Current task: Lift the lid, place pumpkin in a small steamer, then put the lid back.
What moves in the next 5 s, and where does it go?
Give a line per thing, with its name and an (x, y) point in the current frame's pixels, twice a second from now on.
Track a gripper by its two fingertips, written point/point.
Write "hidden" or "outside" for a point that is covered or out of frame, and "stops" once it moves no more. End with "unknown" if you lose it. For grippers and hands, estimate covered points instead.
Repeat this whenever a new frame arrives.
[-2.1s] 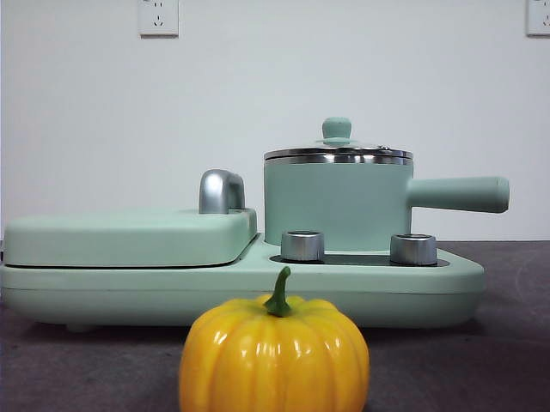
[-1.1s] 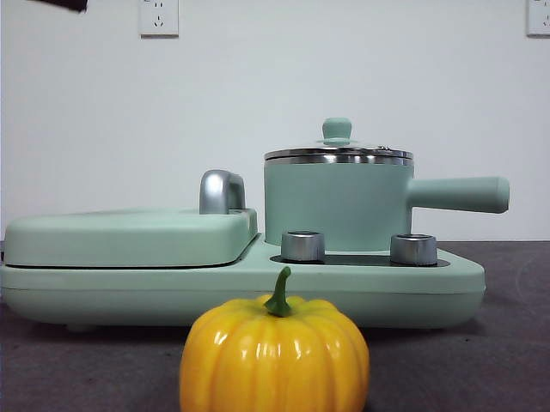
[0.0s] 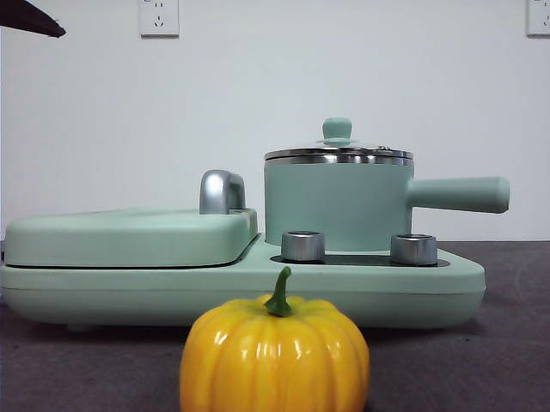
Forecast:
glass lid with green knob: (339, 146) (339, 146) (339, 146) (339, 146) (339, 146) (339, 146) (339, 144) (317, 112) (242, 59) (175, 46) (164, 45)
left gripper: (61, 36)/(65, 32) (81, 15)/(87, 10) (178, 56)/(228, 3) (270, 103)/(335, 64) (312, 132)/(372, 115) (322, 140)/(365, 133) (328, 138)/(354, 135) (304, 103)/(331, 99) (228, 44)/(257, 42) (162, 29)/(193, 29) (151, 28)/(182, 28)
right gripper: outside outside outside outside outside outside outside outside outside (239, 209)/(365, 245) (193, 349)/(344, 339)

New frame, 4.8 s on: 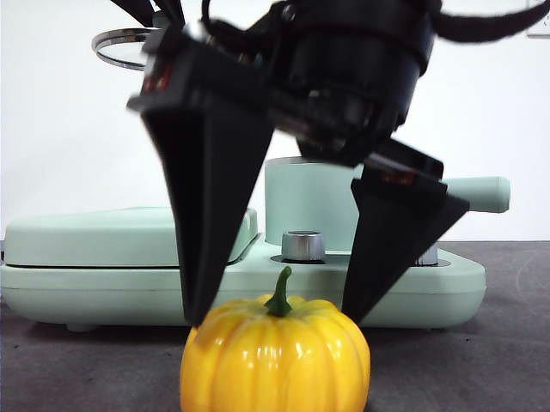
glass lid with green knob: (163, 45) (164, 45) (153, 47) (143, 49) (142, 50) (142, 50) (142, 50) (142, 50) (142, 50) (171, 45) (251, 19)
small yellow pumpkin: (275, 359) (280, 361) (285, 223) (317, 105) (350, 151) hidden hidden hidden hidden hidden hidden
left gripper: (150, 27)/(181, 27) (151, 28)/(182, 28) (141, 31)/(172, 32) (131, 33)/(162, 35) (130, 33)/(161, 35) (130, 33)/(161, 35) (130, 33)/(161, 35) (130, 33)/(161, 35) (130, 33)/(161, 35) (156, 25)/(189, 26) (234, 3)/(266, 3)
right gripper: (194, 325)/(347, 324) (192, 378)/(340, 356) (209, 245)/(337, 234) (268, 110)/(355, 116) (309, 166)/(373, 166) (307, 198)/(365, 200) (302, 207)/(361, 208) (302, 207)/(361, 208) (291, 152)/(359, 156) (394, 21)/(458, 29) outside

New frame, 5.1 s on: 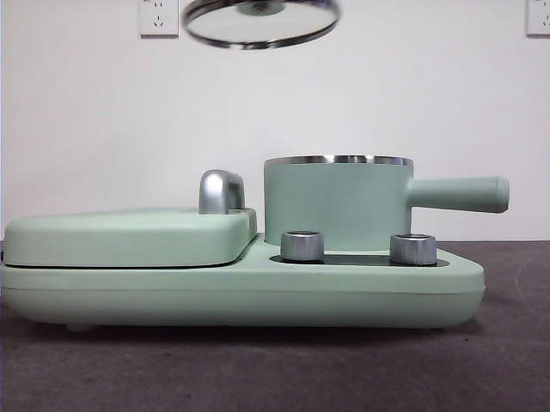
glass lid with green knob: (261, 15) (313, 82) (342, 125) (345, 137) (343, 141) (341, 143) stops
left gripper: (245, 0)/(276, 0) (299, 70)/(327, 67) (328, 115)/(356, 110) (332, 129)/(359, 124) (330, 134)/(357, 130) (328, 136)/(355, 133) (326, 139)/(354, 135) (321, 141)/(356, 135) (311, 142)/(361, 132) outside outside

